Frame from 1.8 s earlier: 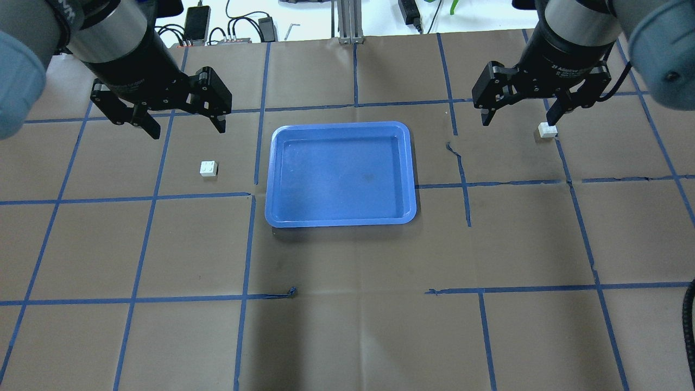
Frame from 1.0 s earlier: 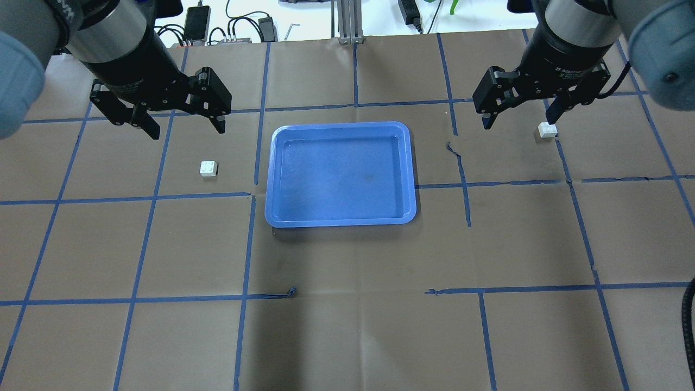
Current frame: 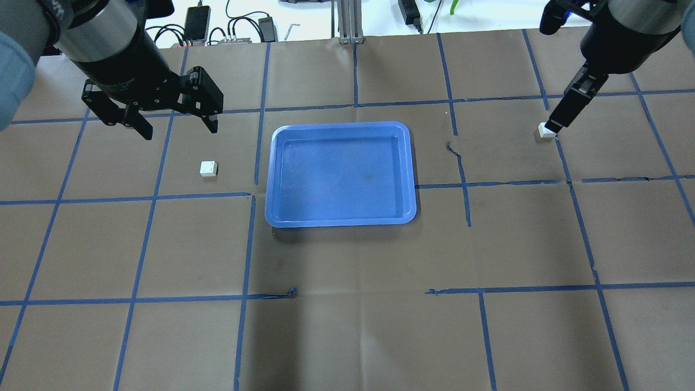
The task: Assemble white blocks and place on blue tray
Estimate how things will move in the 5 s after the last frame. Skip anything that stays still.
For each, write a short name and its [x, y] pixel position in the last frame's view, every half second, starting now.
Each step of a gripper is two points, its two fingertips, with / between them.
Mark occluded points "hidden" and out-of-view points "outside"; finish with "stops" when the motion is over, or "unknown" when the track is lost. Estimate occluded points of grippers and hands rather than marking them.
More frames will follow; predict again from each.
small white block: [208, 169] [208, 169] [208, 169] [208, 169] [208, 169] [206, 167] [207, 152] [258, 157] [308, 162] [323, 175] [339, 174]
small white block: [547, 130] [547, 130] [547, 130] [547, 130] [547, 130] [547, 130] [547, 130] [547, 130] [547, 130] [548, 130] [559, 119]
robot's left gripper: [153, 135]/[212, 128] [141, 135]/[190, 131] [168, 146]/[208, 144] [187, 163]/[222, 163] [193, 171]/[225, 170] [200, 170]/[213, 169] [206, 156]/[219, 156] [264, 154]/[279, 152] [308, 169]/[323, 170] [318, 173]/[328, 181] [337, 168]/[342, 180]
robot's right gripper: [550, 128]/[576, 93] [616, 106]/[608, 65] [628, 86]/[607, 49] [613, 95]/[598, 59] [586, 111]/[576, 78] [561, 127]/[554, 96] [555, 140]/[546, 111] [551, 144]/[544, 120] [549, 140]/[544, 123] [551, 137]/[547, 124] [562, 123]/[559, 111]

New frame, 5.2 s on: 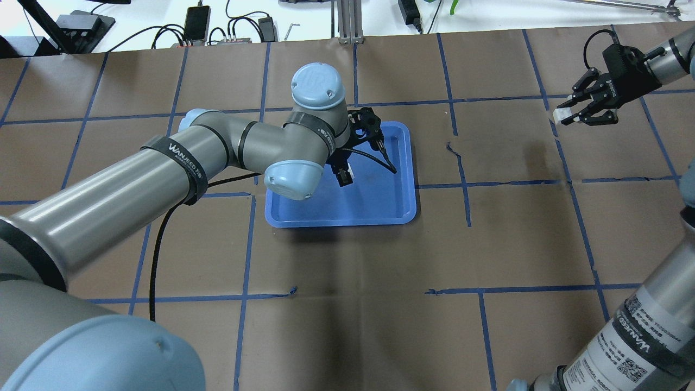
small white block: [563, 115] [561, 112] [546, 126] [543, 126] [534, 122] [482, 124] [430, 126] [388, 141] [364, 163] [357, 175] [355, 182]
robot's left gripper: [341, 169]/[344, 181] [339, 178]/[342, 190] [337, 180]/[339, 192] [334, 175]/[337, 197] [323, 160]/[330, 194] [249, 146]/[264, 181] [218, 138]/[246, 171] [205, 140]/[252, 158] [195, 147]/[251, 149] [193, 145]/[250, 145] [191, 145]/[248, 144]
robot's right gripper: [566, 117]/[562, 105] [561, 120]/[557, 107] [547, 134]/[543, 120] [542, 134]/[539, 120] [530, 131]/[528, 117] [495, 133]/[492, 119] [434, 130]/[431, 116] [385, 146]/[385, 133] [360, 172]/[360, 159] [354, 184]/[354, 171] [354, 189]/[354, 177]

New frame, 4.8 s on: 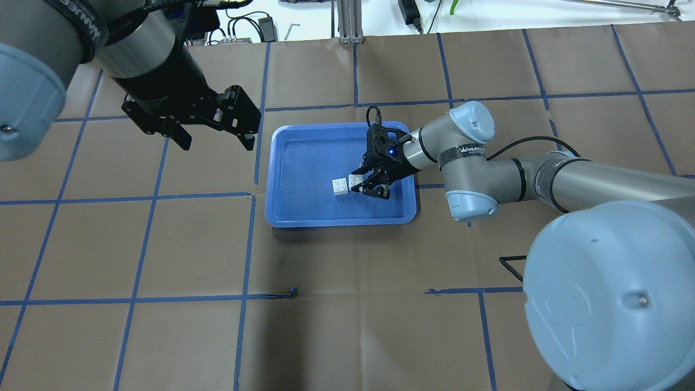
robot's left gripper: [192, 145]/[249, 145] [184, 142]/[242, 142] [172, 140]/[231, 142] stops
robot's right gripper: [354, 189]/[355, 176] [353, 190]/[353, 177] [349, 194]/[349, 181] [349, 195]/[349, 182] [349, 194]/[349, 181] [349, 194]/[349, 181] [348, 194]/[348, 182] [348, 194]/[348, 180] [348, 193]/[348, 178] [354, 182]/[359, 149] [384, 162]/[396, 131]

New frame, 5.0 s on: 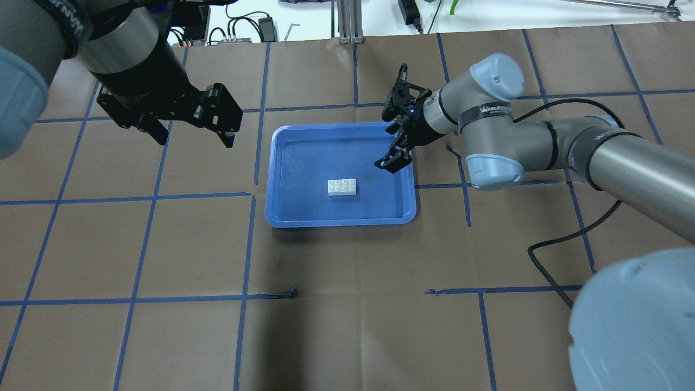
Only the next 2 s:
robot's right gripper: [384, 162]/[396, 131] [441, 150]/[466, 126] [480, 142]/[524, 131] [485, 124]/[540, 122] [488, 118]/[547, 118]

